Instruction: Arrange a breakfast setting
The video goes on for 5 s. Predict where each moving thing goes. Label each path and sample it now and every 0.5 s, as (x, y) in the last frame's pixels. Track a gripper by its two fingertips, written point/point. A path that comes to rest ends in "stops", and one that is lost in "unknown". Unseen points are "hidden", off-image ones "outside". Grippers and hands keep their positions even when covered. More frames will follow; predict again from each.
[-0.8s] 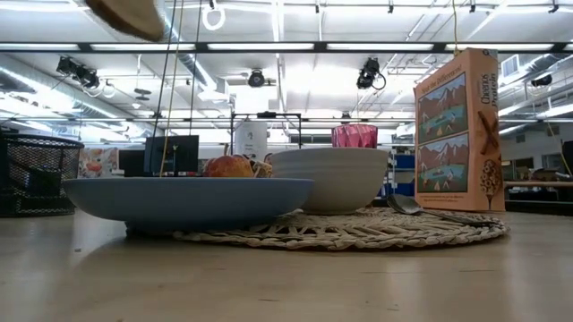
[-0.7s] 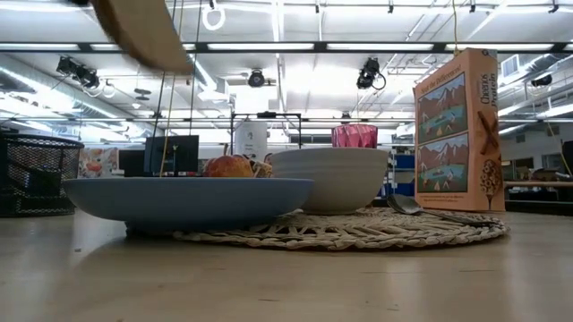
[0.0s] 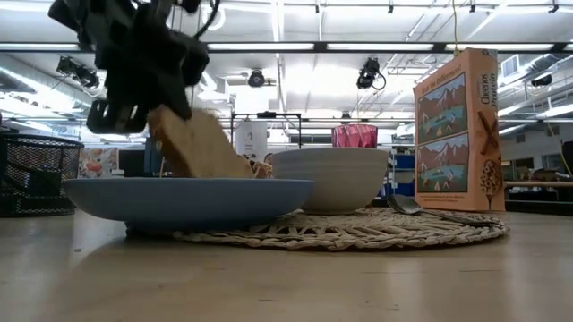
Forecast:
slice of bread: (199, 150) (179, 181) hidden hidden hidden hidden hidden hidden hidden hidden hidden
robot's left gripper: (185, 119)/(187, 114) (158, 171)/(166, 160) (162, 149)/(174, 130) outside outside outside outside (127, 30)/(124, 27) (128, 38)/(124, 35) (131, 39)/(128, 37) (132, 51)/(129, 49)
robot's right gripper: outside outside outside outside outside outside (428, 18)/(426, 21) (436, 34)/(434, 37) (451, 51)/(450, 53) (445, 77)/(444, 79) (439, 95)/(438, 97)

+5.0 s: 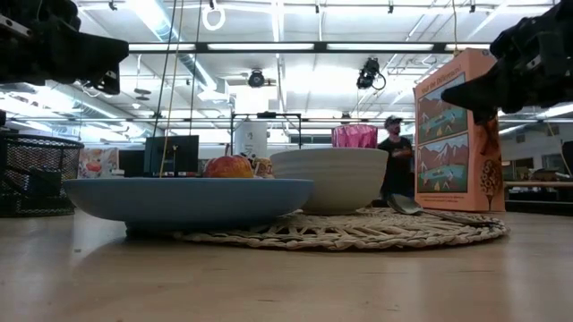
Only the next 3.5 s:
robot's left gripper: (132, 51)/(129, 49) (129, 54)/(126, 52) (128, 64)/(125, 62) (129, 60)/(126, 58) (130, 60)/(126, 58) (138, 70)/(135, 68) stops

